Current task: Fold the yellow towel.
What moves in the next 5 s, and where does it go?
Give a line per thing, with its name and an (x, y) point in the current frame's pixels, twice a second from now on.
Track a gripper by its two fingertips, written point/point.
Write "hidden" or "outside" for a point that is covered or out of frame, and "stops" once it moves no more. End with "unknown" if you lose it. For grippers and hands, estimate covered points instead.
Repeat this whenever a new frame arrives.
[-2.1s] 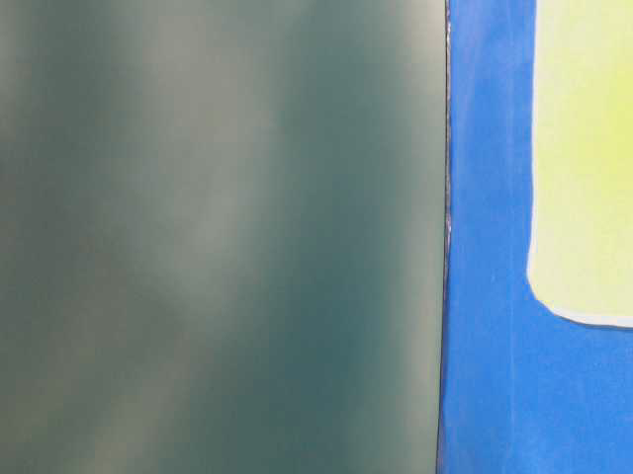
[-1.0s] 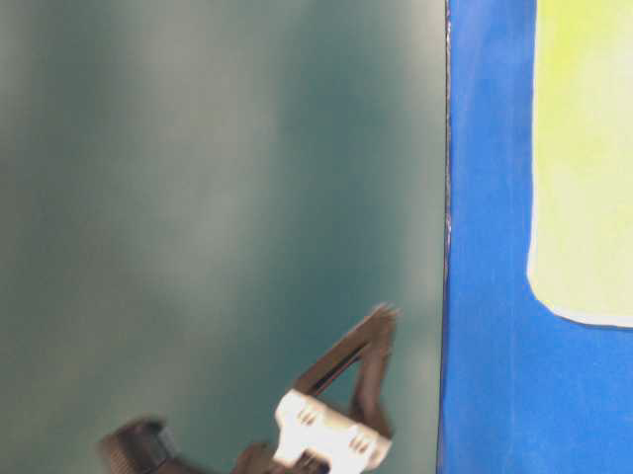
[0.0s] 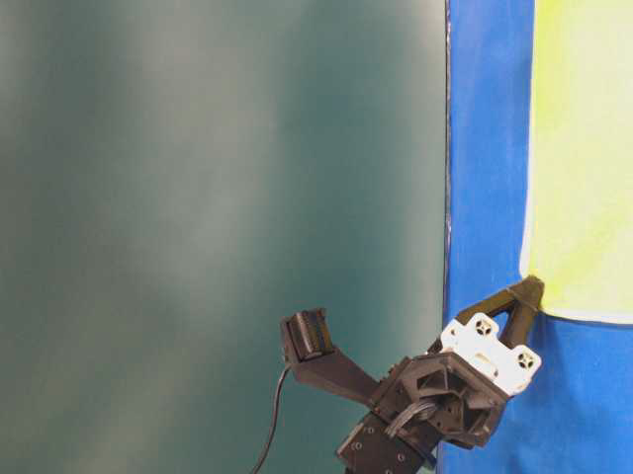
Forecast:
yellow towel: (582, 161) (576, 163) (551, 161) (579, 154) (630, 148) hidden hidden hidden hidden hidden (612, 146)
left gripper: (534, 277)/(541, 282) (526, 286)/(533, 291) (469, 276)/(478, 283) (547, 287)/(556, 295) (631, 317)/(631, 328) (631, 338)/(631, 359) (626, 304)/(631, 349) (580, 276)/(616, 299) (601, 290)/(622, 303) (631, 312)/(631, 326) (631, 325)/(631, 334)

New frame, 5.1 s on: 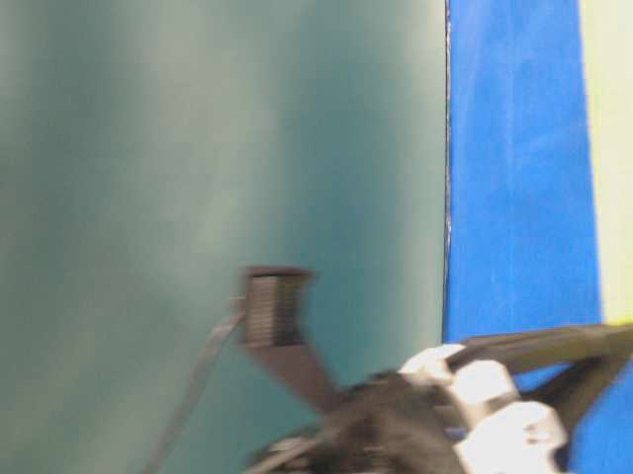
yellow towel: (612, 146) (518, 182) (486, 139) (492, 76) (497, 39) (502, 17) (529, 32) (564, 76) (564, 99) (565, 113) (566, 120)
left gripper: (631, 328)/(631, 336) (435, 337)/(444, 348) (394, 245)/(406, 257) (408, 43)/(422, 45) outside outside outside (631, 76)/(631, 87) (631, 118)/(631, 133) (573, 170)/(581, 186) (467, 244)/(486, 257)
right gripper: outside outside outside (322, 120)/(328, 117) (327, 77)/(333, 73) (330, 45)/(336, 41) outside (448, 164)/(455, 157) (455, 178)/(464, 171) (441, 164)/(450, 157) (406, 124)/(414, 117)

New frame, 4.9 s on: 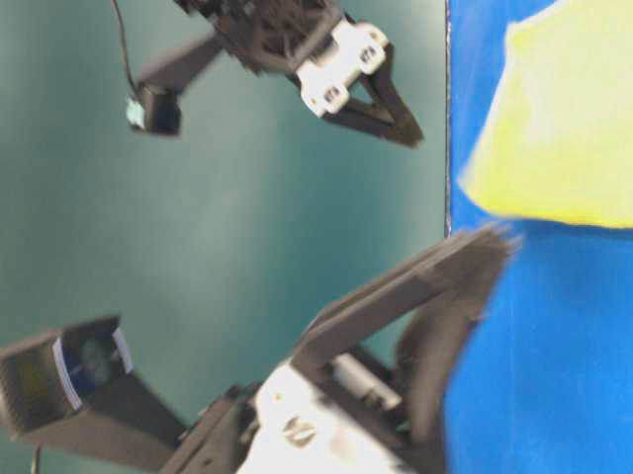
yellow towel: (566, 120) (568, 120) (568, 120) (568, 120) (568, 121) (572, 122) (571, 123) (547, 117) (541, 111) (559, 107) (587, 108)
left gripper: (493, 229)/(512, 243) (371, 300)/(386, 310) (313, 324)/(327, 331) (314, 267)/(328, 274) (450, 207)/(459, 212) (513, 200)/(521, 205) (511, 206)/(518, 210) (451, 203)/(459, 207) (455, 197)/(464, 203) (514, 195)/(520, 202) (597, 202)/(599, 209)
right gripper: (413, 145)/(421, 138) (376, 43)/(386, 37) outside outside (473, 60)/(481, 52) (526, 58)/(532, 47) (518, 65)/(524, 57) (473, 59)/(479, 51) (457, 43)/(463, 35) outside outside

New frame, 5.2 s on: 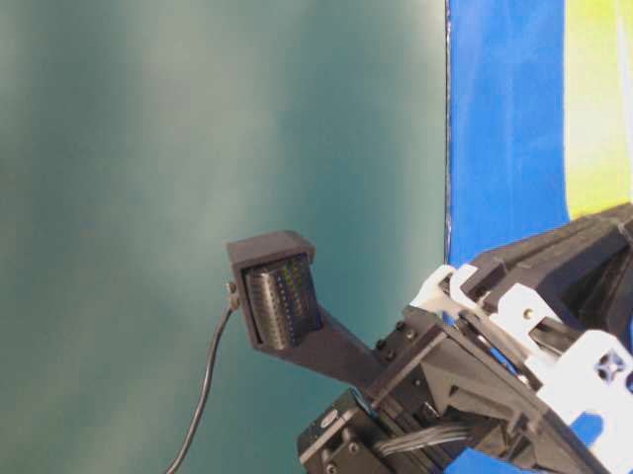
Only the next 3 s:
left gripper: (631, 204)/(631, 211) (573, 230)/(577, 248) (392, 288)/(407, 318) (282, 324)/(305, 360) outside outside outside

